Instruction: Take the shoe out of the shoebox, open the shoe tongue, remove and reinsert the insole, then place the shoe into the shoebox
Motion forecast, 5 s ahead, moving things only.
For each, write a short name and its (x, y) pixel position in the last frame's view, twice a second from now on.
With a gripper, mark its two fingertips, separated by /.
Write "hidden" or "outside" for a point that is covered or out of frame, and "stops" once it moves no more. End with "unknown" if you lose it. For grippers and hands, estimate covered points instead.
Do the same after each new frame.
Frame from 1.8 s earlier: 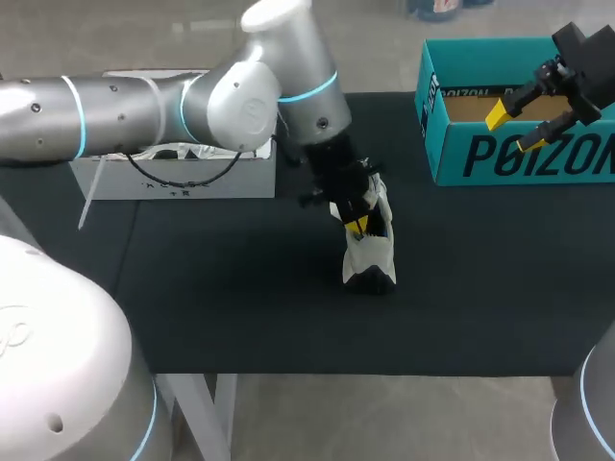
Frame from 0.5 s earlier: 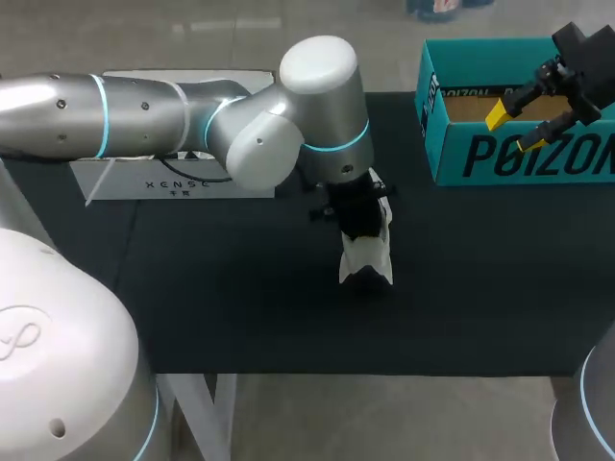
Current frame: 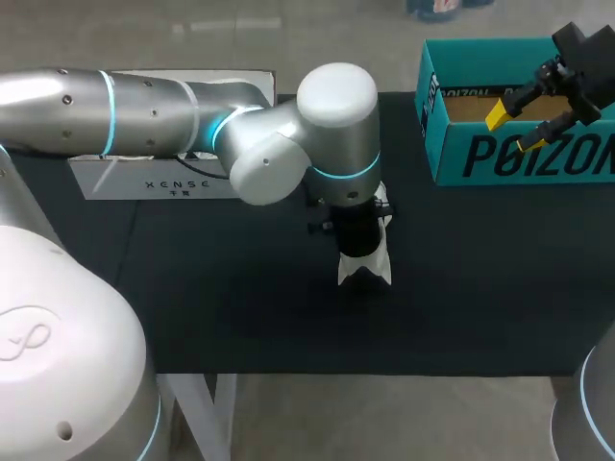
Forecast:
robot's left gripper: (356, 248)/(356, 248) (370, 248)/(370, 248) (369, 251)/(369, 251) (369, 267)/(369, 267) (365, 250)/(365, 250) (363, 260)/(363, 260) (363, 247)/(363, 247) (361, 246)/(361, 246) (367, 228)/(359, 229) (382, 223)/(346, 228) (384, 218)/(338, 223)

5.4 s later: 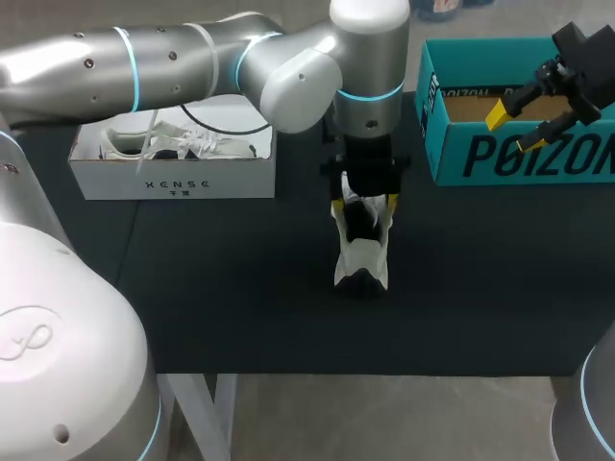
robot's left gripper: (385, 203)/(343, 207) (367, 184)/(352, 187) (360, 211)/(360, 211) (367, 194)/(367, 194) (364, 205)/(364, 205) (370, 213)/(370, 213) (369, 218)/(369, 218) (368, 217)/(368, 217) (356, 216)/(356, 216) (367, 217)/(366, 221) (369, 232)/(366, 257)

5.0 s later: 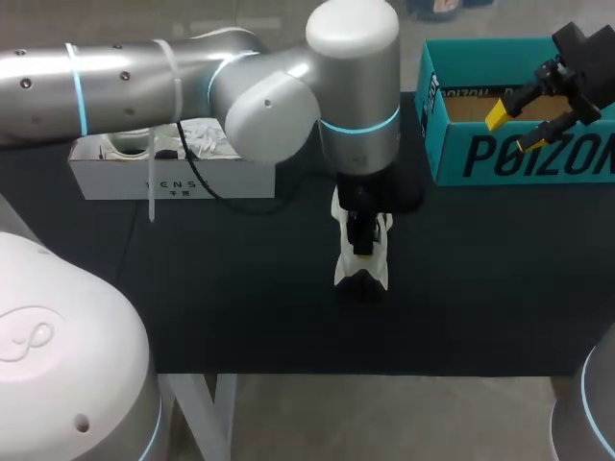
white sneaker with black logo: (362, 232) (362, 232) (360, 229) (355, 192) (340, 162) (330, 139) (325, 133) (317, 136) (309, 140) (274, 122) (222, 96)
robot's left gripper: (369, 232)/(366, 257) (365, 250)/(363, 279) (363, 275)/(363, 285) (337, 245)/(334, 250) (315, 205)/(312, 211) (293, 194)/(288, 199) (275, 177)/(268, 181) (244, 156)/(237, 158) (222, 150)/(214, 149) (198, 128)/(190, 126) (140, 89)/(133, 86)

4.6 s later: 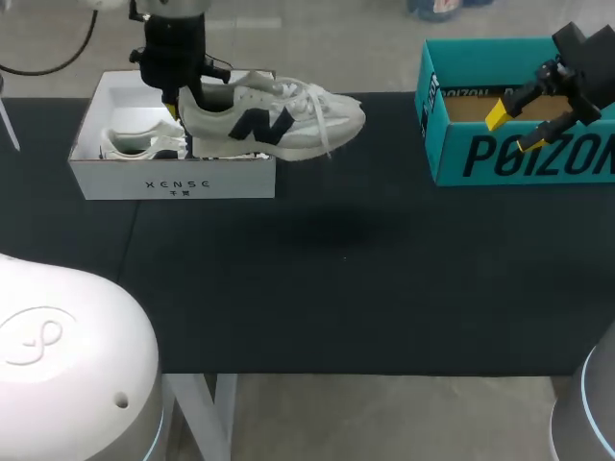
white sneaker with black logo: (267, 118) (215, 93) (204, 73) (184, 63) (170, 67) (174, 83) (178, 100) (183, 117) stops
robot's left gripper: (188, 120)/(180, 118) (136, 83)/(129, 81) (128, 66)/(121, 64) (111, 52)/(103, 50) (96, 59)/(89, 57) (109, 76)/(102, 74) (117, 104)/(110, 102) (127, 108)/(110, 104) (140, 91)/(100, 84) (129, 113)/(93, 107) (126, 137)/(94, 134)

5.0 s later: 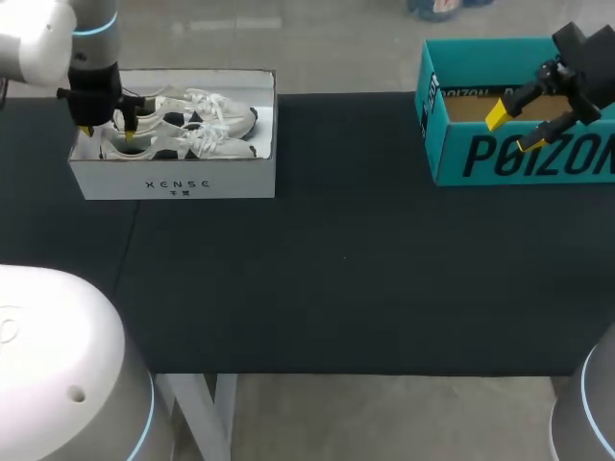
white sneaker with black logo: (177, 151) (177, 151) (172, 140) (167, 130) (167, 96) (170, 91) (226, 120) (295, 157) (330, 193) (341, 228) (351, 260)
robot's left gripper: (126, 138)/(93, 135) (120, 149)/(97, 148) (116, 159)/(101, 158) (103, 142)/(97, 141) (93, 96)/(86, 96) (92, 95)/(85, 94) (159, 93)/(152, 93) (220, 145)/(213, 144) (253, 203)/(246, 202) (266, 230)/(259, 229) (268, 252)/(262, 251)

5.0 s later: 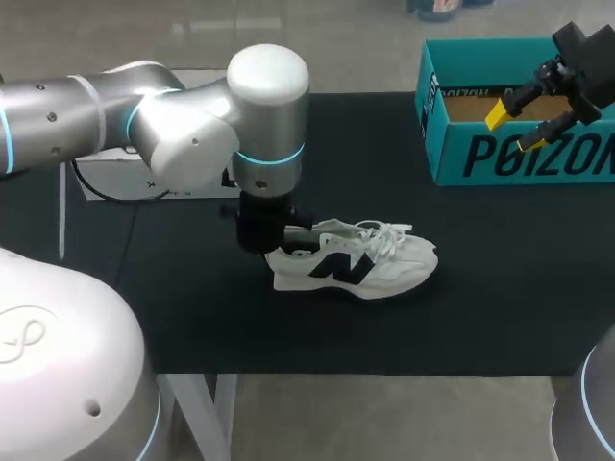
robot's left gripper: (268, 252)/(262, 251) (284, 250)/(259, 246) (290, 225)/(244, 218) (294, 206)/(247, 206) (299, 188)/(254, 203) (298, 173)/(265, 201) (271, 179)/(251, 214) (260, 208)/(259, 241) (255, 221)/(260, 250) (257, 218)/(254, 250) (258, 217)/(255, 248)

